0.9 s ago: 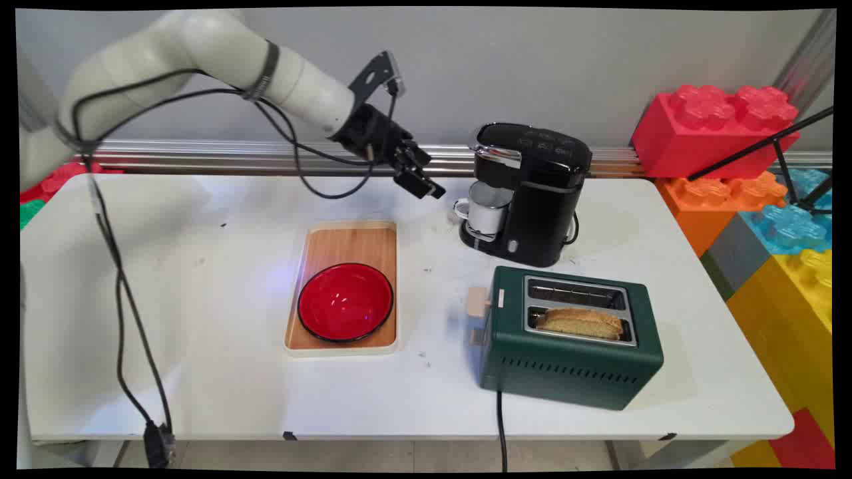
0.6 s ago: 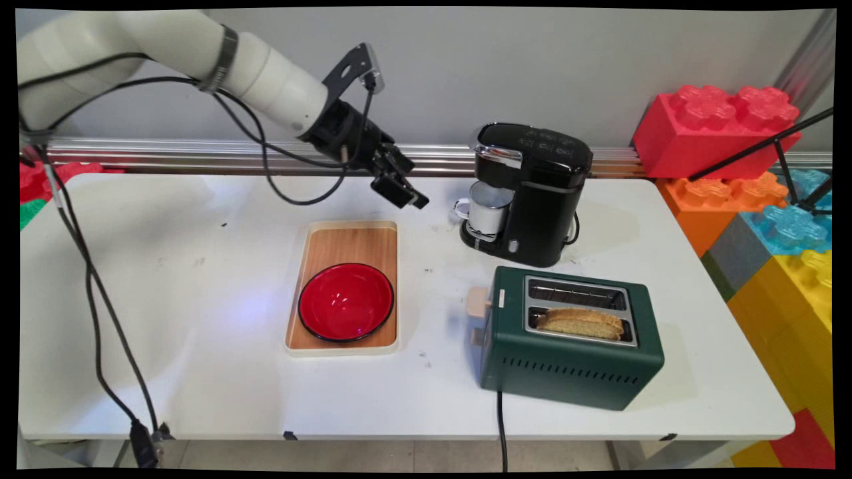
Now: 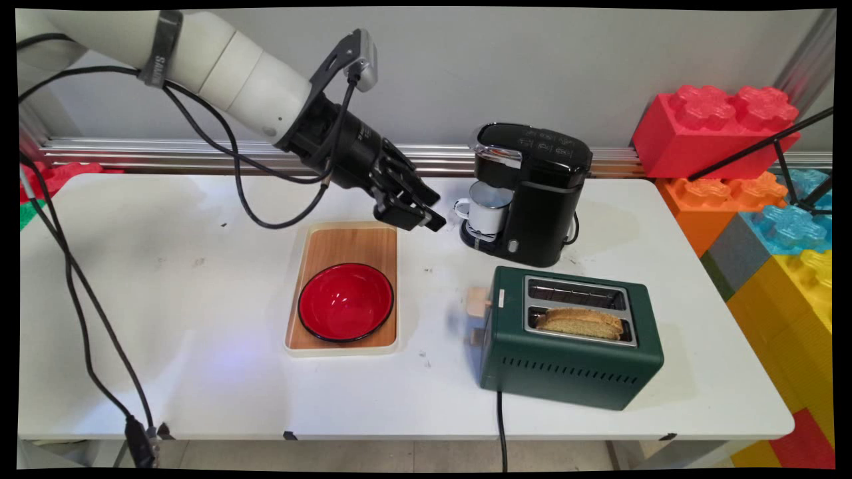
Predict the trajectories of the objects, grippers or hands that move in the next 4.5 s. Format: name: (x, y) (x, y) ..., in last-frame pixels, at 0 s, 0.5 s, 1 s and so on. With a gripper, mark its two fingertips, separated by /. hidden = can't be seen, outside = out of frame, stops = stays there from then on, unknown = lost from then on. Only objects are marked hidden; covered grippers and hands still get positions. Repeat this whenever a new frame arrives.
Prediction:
beige toaster lever: (477, 302) (477, 302) (477, 302) (477, 302) (477, 302) (477, 303) (476, 309) (475, 314) (476, 320) (475, 326)
black robot gripper: (439, 225)/(437, 200) (459, 231)/(461, 225) (470, 246)/(473, 241) (471, 264)/(473, 259) (475, 279)/(477, 273) (482, 286)/(485, 281) (483, 294)/(485, 288) (483, 301)/(486, 296) (486, 308)/(488, 302) (486, 315)/(488, 309)

